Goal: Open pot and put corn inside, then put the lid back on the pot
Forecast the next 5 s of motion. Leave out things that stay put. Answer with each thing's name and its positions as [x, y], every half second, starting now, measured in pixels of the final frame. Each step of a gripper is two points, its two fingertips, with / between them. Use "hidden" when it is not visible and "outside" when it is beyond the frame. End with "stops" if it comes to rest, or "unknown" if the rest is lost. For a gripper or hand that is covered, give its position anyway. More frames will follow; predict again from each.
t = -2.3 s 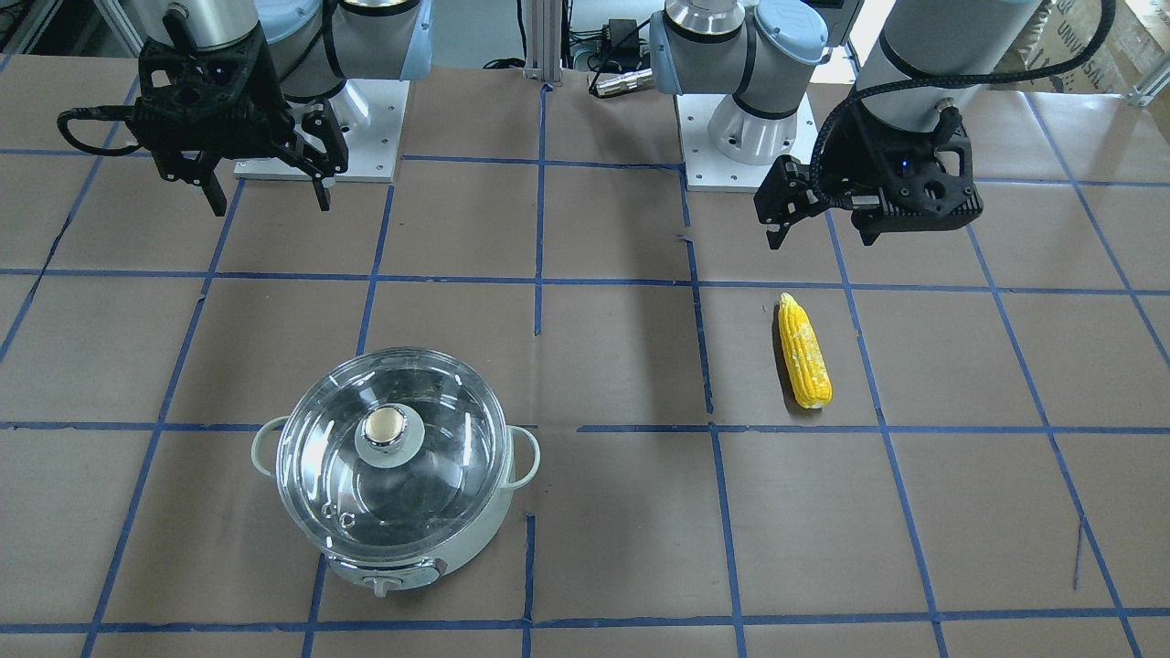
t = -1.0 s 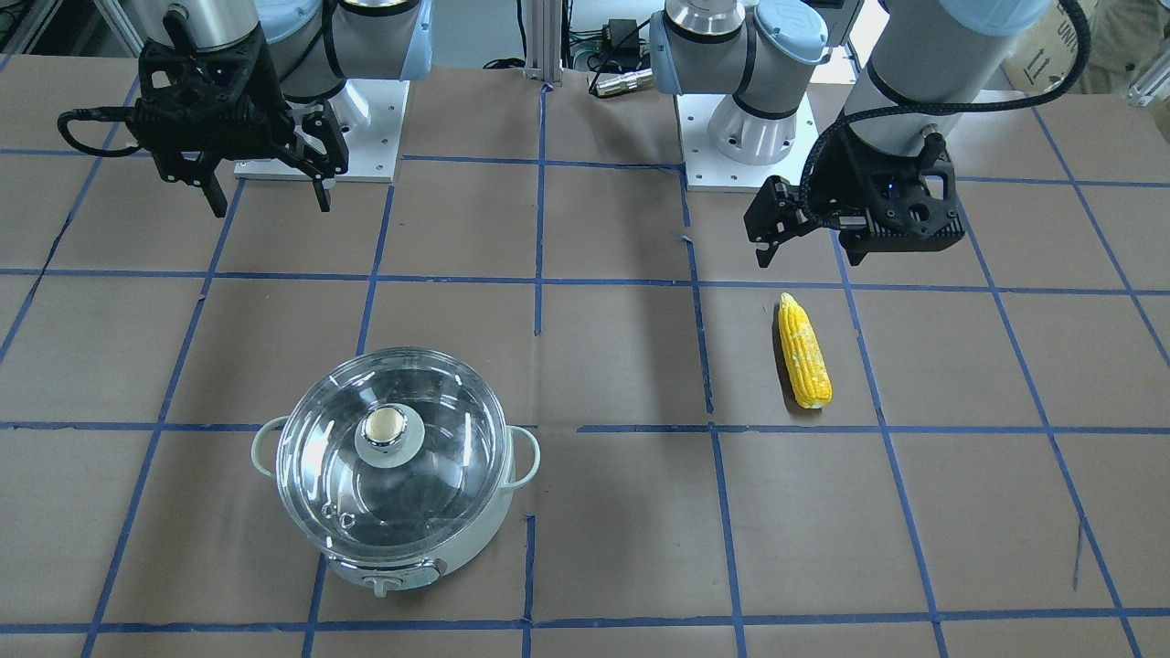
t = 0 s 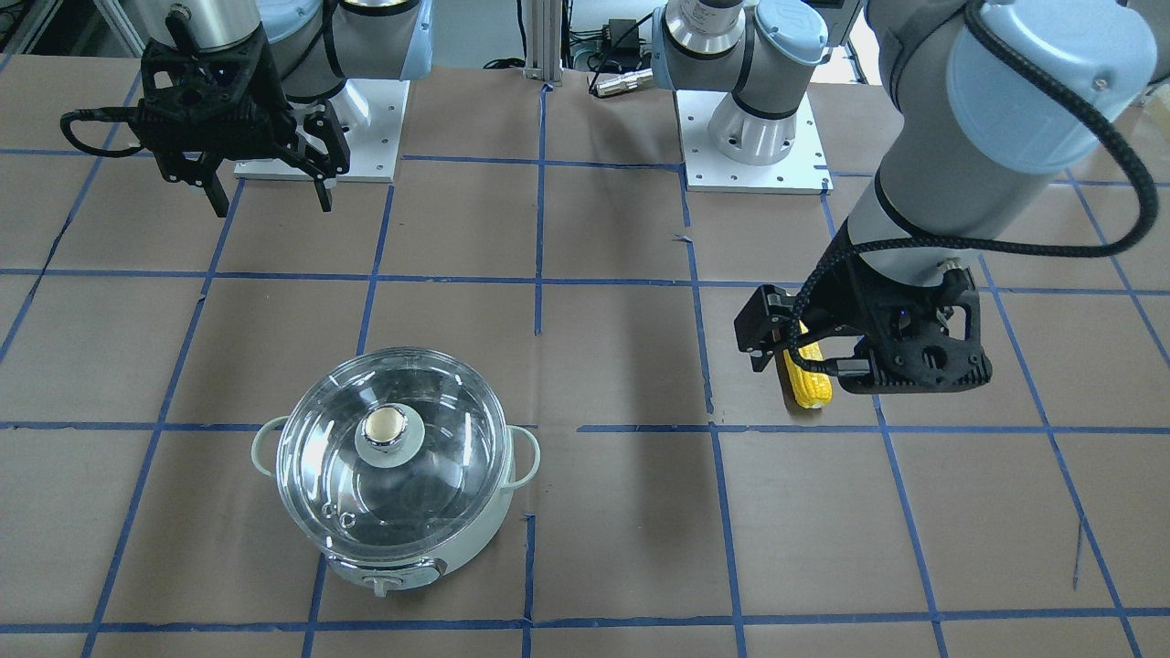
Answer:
robot's left gripper: [857, 361]/[763, 365] [865, 347]/[775, 348] [868, 358]/[779, 359] [872, 354]/[782, 355] [854, 360]/[766, 365] [874, 345]/[784, 352] [882, 335]/[791, 343] [893, 330]/[805, 339] stops
robot's right gripper: [327, 211]/[232, 216] [327, 211]/[233, 216] [327, 211]/[233, 216] [327, 211]/[233, 216] [327, 211]/[233, 216] [336, 223]/[241, 230] [357, 314]/[260, 327] [423, 411]/[331, 431] [435, 434]/[354, 454] [432, 433]/[358, 451] [415, 435]/[370, 445]

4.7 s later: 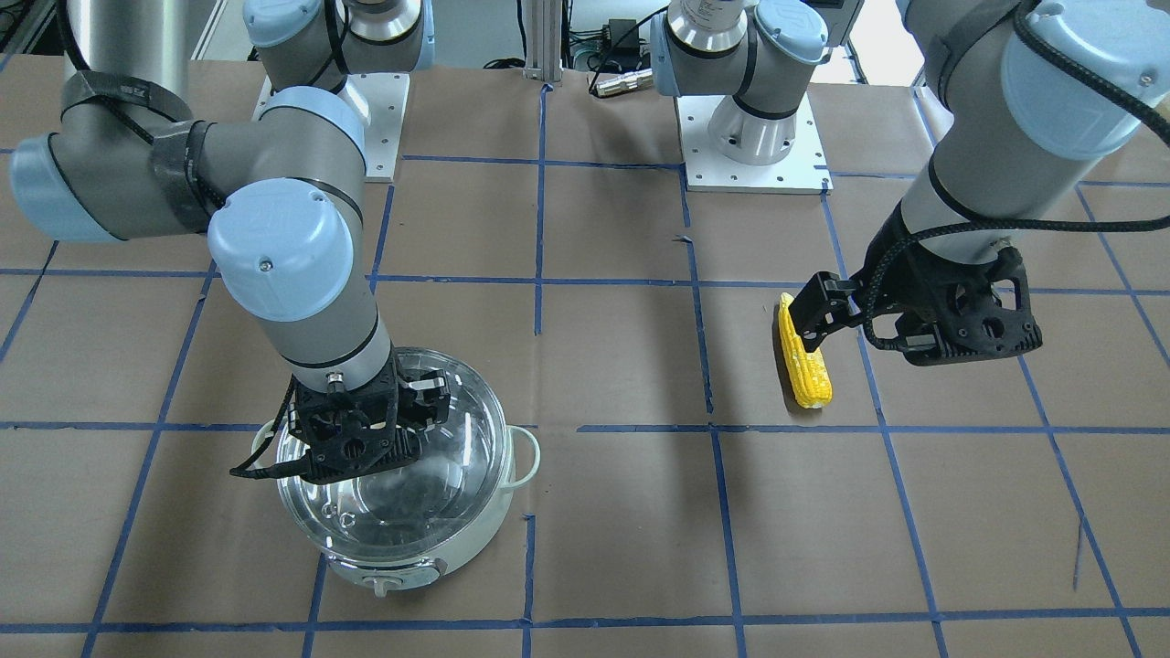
glass pot lid: [391, 451] [380, 428] [369, 404] [356, 363] [342, 304] [327, 246] [317, 215] [310, 213] [305, 210] [300, 206] [290, 208]
yellow corn cob: [803, 351] [803, 351] [803, 351] [803, 351] [803, 351] [803, 351] [803, 351] [795, 355] [707, 392] [619, 430] [529, 451]
robot's left gripper: [895, 334]/[809, 344] [895, 334]/[809, 344] [897, 337]/[810, 347] [924, 355]/[842, 364] [900, 367]/[831, 373] [850, 377]/[790, 381] [838, 369]/[788, 372] [825, 376]/[799, 377] [779, 409]/[763, 411] [652, 454]/[635, 455] [533, 461]/[514, 462]
robot's right gripper: [426, 434]/[363, 449] [412, 433]/[369, 443] [398, 406]/[352, 416] [376, 334]/[324, 344] [352, 252]/[299, 261] [339, 200]/[289, 206] [338, 191]/[290, 197] [328, 192]/[280, 198] [324, 193]/[276, 198] [316, 192]/[268, 196] [301, 192]/[251, 196]

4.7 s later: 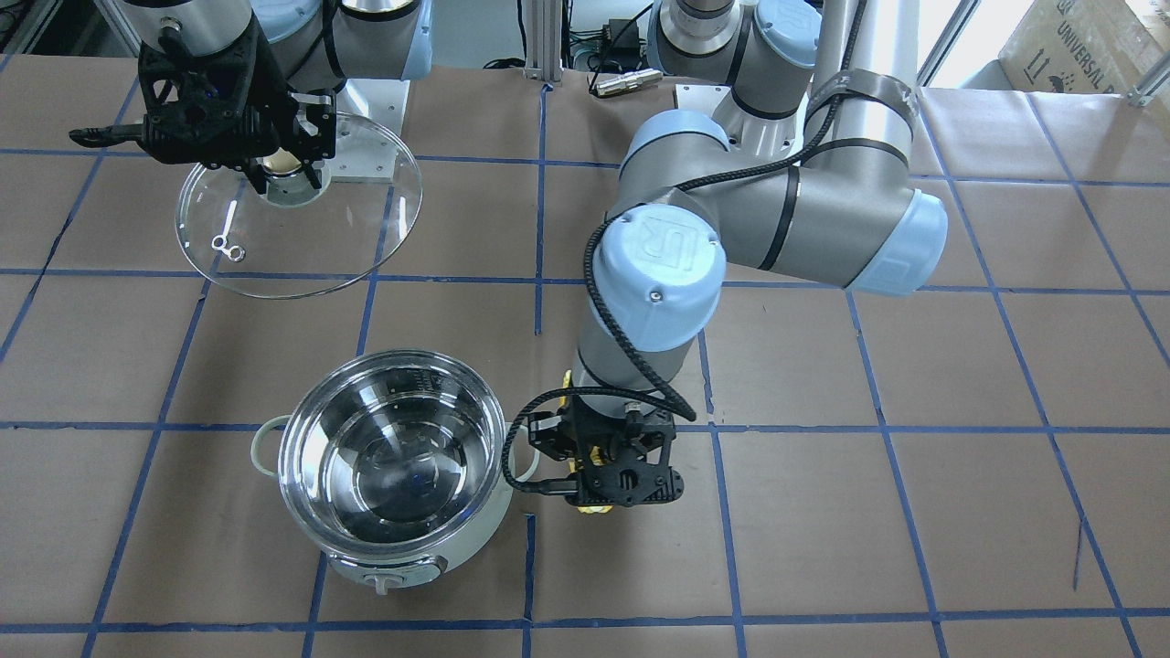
glass pot lid: [298, 205] [286, 210] [275, 216] [283, 214] [283, 214] [283, 214] [288, 225] [297, 249] [319, 301] [352, 376] [371, 420]
yellow corn cob: [585, 444] [495, 455] [411, 465] stops
robot's left gripper: [601, 463]/[583, 464] [496, 459]/[475, 459] [426, 476]/[406, 475] [433, 487]/[393, 485] [478, 483]/[389, 478] [627, 491]/[532, 487] [801, 374]/[707, 369] [828, 272]/[739, 269] [828, 274]/[739, 271] [860, 267]/[768, 268] [866, 260]/[775, 262]
robot's right gripper: [316, 187]/[268, 191] [298, 194]/[248, 197] [300, 194]/[250, 198] [305, 193]/[256, 196] [305, 194]/[256, 197] [304, 194]/[255, 197] [304, 193]/[255, 197] [308, 206]/[260, 210] [347, 283]/[299, 290] [376, 361]/[329, 371] [399, 424]/[353, 435]

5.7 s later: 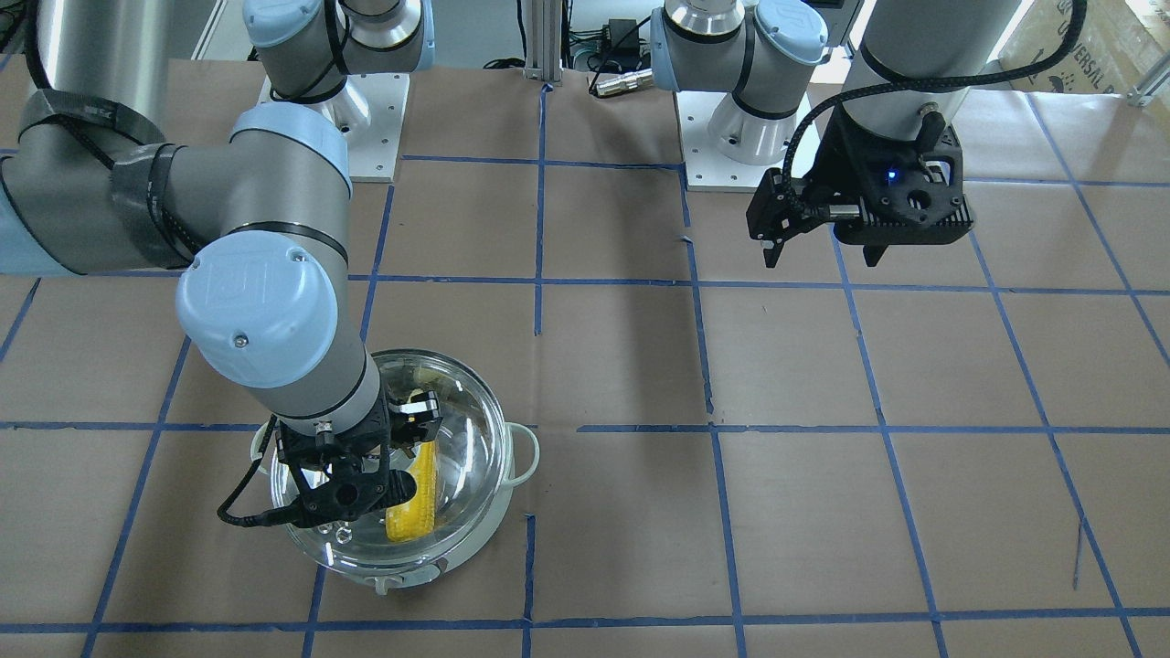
robot's right gripper: [410, 447]/[365, 459] [408, 448]/[364, 460] [407, 442]/[362, 454] [408, 439]/[364, 451] [409, 440]/[365, 451] [408, 438]/[363, 450] [408, 436]/[363, 447] [412, 435]/[368, 446] [425, 431]/[354, 449] [427, 430]/[342, 452] [403, 437]/[316, 457]

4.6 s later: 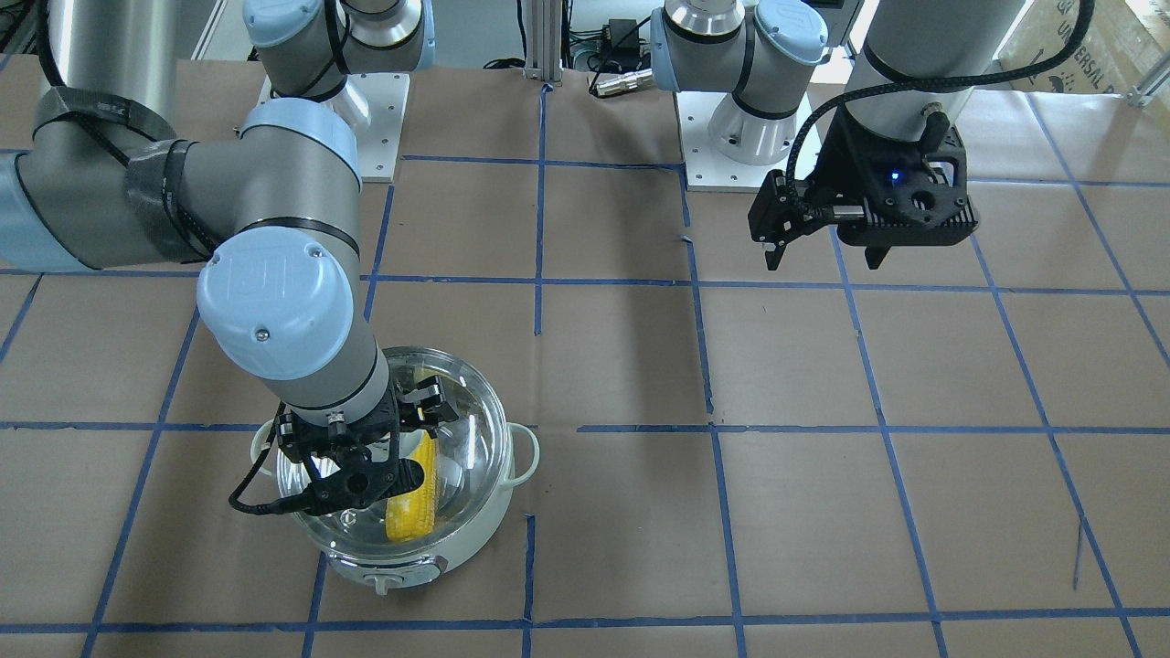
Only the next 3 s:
robot's left gripper: [864, 263]/[773, 265] [863, 263]/[773, 265] [864, 263]/[773, 265] [864, 263]/[773, 265] [867, 259]/[776, 261] [862, 252]/[771, 253] [855, 235]/[766, 238]
robot's right gripper: [424, 431]/[339, 453] [401, 437]/[315, 457] [409, 431]/[317, 449] [388, 318]/[281, 334] [346, 248]/[240, 258] [334, 249]/[229, 257] [328, 251]/[224, 259]

